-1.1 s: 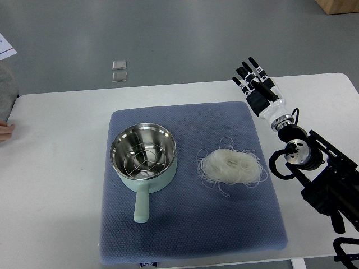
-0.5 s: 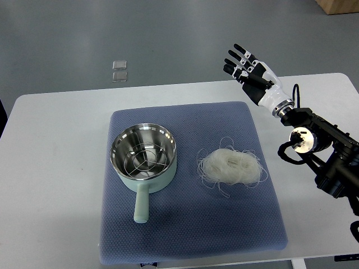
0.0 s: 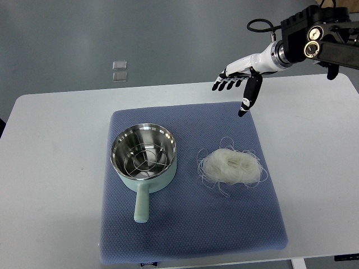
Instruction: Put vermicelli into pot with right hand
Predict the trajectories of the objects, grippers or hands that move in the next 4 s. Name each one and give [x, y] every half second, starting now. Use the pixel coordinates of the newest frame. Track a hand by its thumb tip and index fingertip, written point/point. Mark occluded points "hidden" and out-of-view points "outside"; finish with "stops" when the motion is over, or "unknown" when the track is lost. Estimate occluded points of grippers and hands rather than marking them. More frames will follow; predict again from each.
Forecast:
white vermicelli bundle: [232, 167] [232, 167] [232, 168] [232, 170] [237, 138] [190, 134] [129, 139] [136, 144] [144, 149]
right robot hand: [240, 115]/[213, 90] [249, 145]/[228, 117] [245, 163]/[231, 136] [233, 172]/[224, 148] [235, 138]/[227, 116] [186, 133]/[176, 110] [122, 138]/[111, 114] [122, 131]/[109, 99] [124, 123]/[107, 83]

